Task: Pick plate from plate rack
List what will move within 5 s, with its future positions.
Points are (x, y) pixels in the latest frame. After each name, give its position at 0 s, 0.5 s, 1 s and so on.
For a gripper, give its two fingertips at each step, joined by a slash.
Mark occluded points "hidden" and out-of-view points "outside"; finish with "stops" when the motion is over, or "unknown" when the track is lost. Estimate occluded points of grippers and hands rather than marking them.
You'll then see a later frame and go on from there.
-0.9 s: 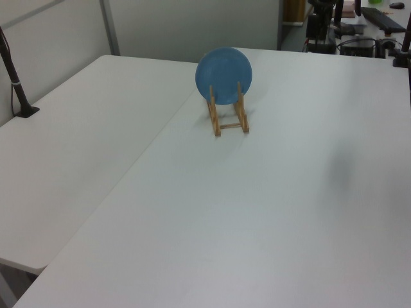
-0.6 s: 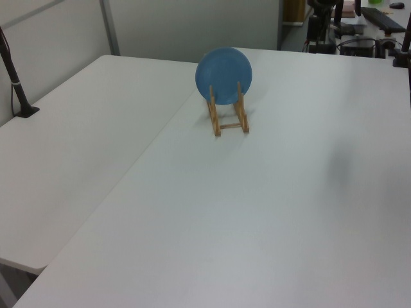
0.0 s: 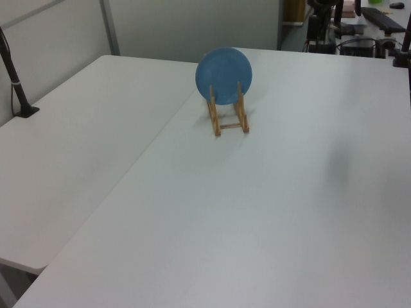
blue plate: (223, 76) (223, 76) (223, 76) (223, 76) (223, 76) (223, 76) (223, 76) (223, 72) (223, 59) (221, 46) (211, 52)
gripper: (321, 41)/(313, 52) (299, 34)/(290, 46) (269, 26)/(257, 39) (251, 37)/(241, 48) (249, 41)/(240, 51) (248, 49)/(239, 58) (246, 52)/(241, 58) (243, 55)/(242, 56) (244, 40)/(243, 41) (243, 28)/(242, 29) (237, 44)/(236, 44)

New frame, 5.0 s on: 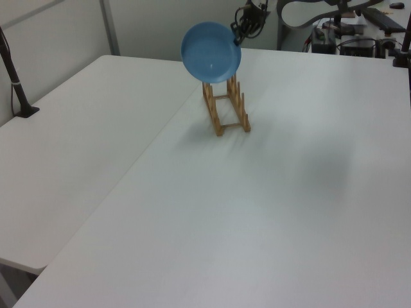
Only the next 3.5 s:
blue plate: (211, 52) (230, 84) (268, 104) (297, 118) (305, 135) (309, 145) stops
gripper: (237, 45)/(236, 45) (250, 70)/(250, 70) (274, 84)/(274, 84) (292, 99)/(292, 100) (299, 120)/(300, 120) (296, 131)/(298, 132) (289, 112)/(296, 119) (288, 77)/(289, 88)

